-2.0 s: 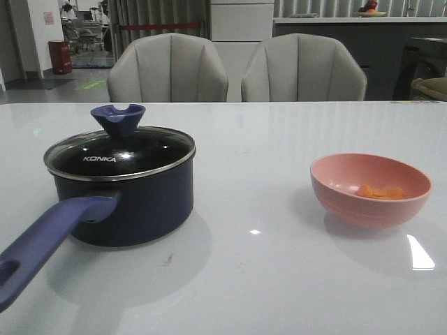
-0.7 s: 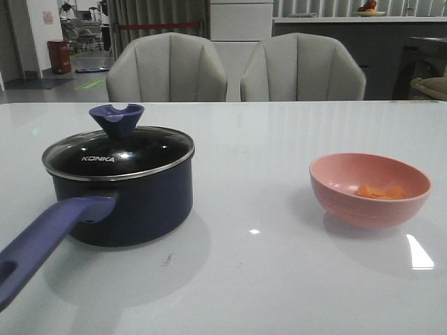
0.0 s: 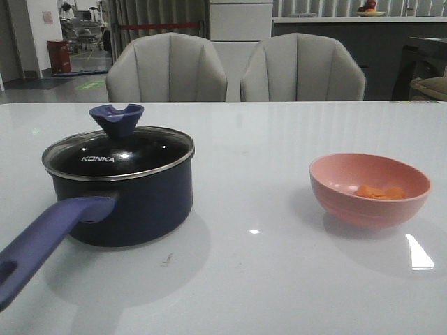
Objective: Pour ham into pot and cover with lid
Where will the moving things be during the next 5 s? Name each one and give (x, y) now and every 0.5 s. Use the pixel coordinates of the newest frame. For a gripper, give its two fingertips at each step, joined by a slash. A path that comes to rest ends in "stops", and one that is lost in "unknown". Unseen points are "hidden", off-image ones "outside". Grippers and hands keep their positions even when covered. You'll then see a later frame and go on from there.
glass lid with blue knob: (119, 147) (119, 147) (119, 147) (119, 147) (119, 147) (119, 147) (119, 147) (106, 120) (86, 89) (0, 105) (0, 177)
left gripper: outside outside (0, 17)/(12, 24) (39, 50)/(90, 58) (70, 85)/(142, 91) (80, 107)/(147, 110) (90, 129)/(153, 128) (78, 104)/(141, 105) (61, 72)/(126, 74) outside outside

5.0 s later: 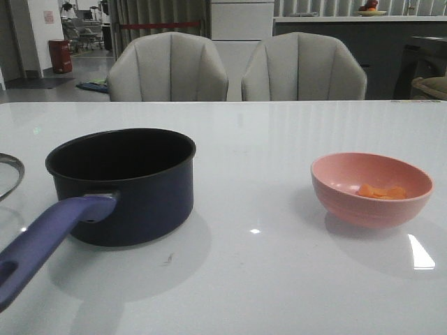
glass lid with blue knob: (0, 176) (0, 203) (0, 211) stops
pink bowl: (371, 190) (371, 190) (371, 190) (371, 190) (371, 190) (371, 190) (371, 190) (371, 190) (371, 190) (368, 186) (364, 182)
orange ham slices: (381, 194) (381, 194) (381, 194) (381, 194) (381, 194) (381, 194) (381, 194) (381, 194) (381, 194) (375, 191) (369, 187)
left gripper: outside (0, 187)/(0, 188) (0, 173)/(0, 174) outside outside outside outside outside outside outside outside

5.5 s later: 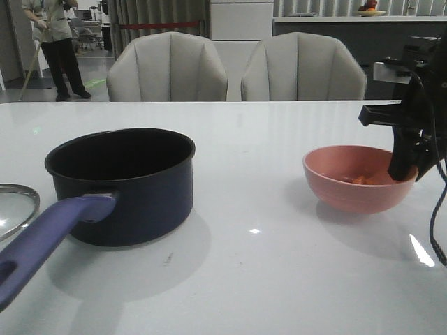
pink bowl: (360, 179) (250, 78) (123, 46) (101, 49) (107, 38) (101, 48) (122, 23) (235, 49) (351, 91) (369, 170) (370, 190)
orange ham slices: (363, 184) (252, 88) (120, 73) (104, 89) (120, 82) hidden hidden hidden hidden hidden hidden
right gripper: (397, 179)/(415, 180) (286, 72)/(304, 68) (167, 42)/(183, 43) (115, 40)/(133, 48) (129, 58)/(142, 68) (130, 82)/(144, 91) (137, 20)/(154, 23) (265, 41)/(284, 37) (385, 85)/(407, 81) (404, 164)/(425, 161) (394, 178)/(432, 178)

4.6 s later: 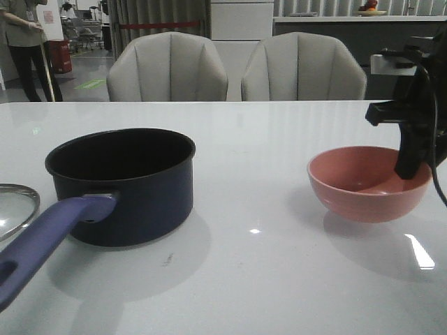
left gripper: outside outside outside outside outside outside outside outside (0, 149)/(3, 151) (0, 174)/(0, 176) (0, 192)/(0, 196)
right gripper: (404, 177)/(425, 175) (396, 158)/(434, 158) (408, 60)/(446, 56) outside outside outside outside outside outside outside outside

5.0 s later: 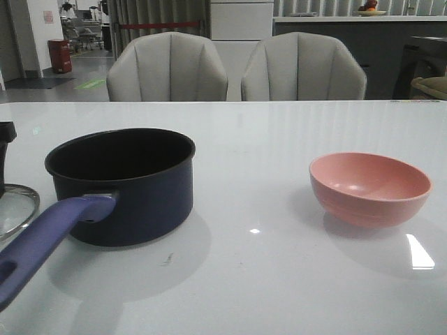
glass lid with blue knob: (0, 211) (0, 171) (0, 131) (23, 113) (77, 127) (121, 140) (122, 145) stops
left gripper: (0, 194)/(0, 198) (0, 153)/(1, 157) (0, 111)/(2, 116) (18, 92)/(29, 98) (62, 105)/(96, 112) (97, 118)/(148, 126) (101, 125)/(152, 132) (99, 127)/(154, 135) (93, 124)/(149, 133) (86, 117)/(142, 127) outside

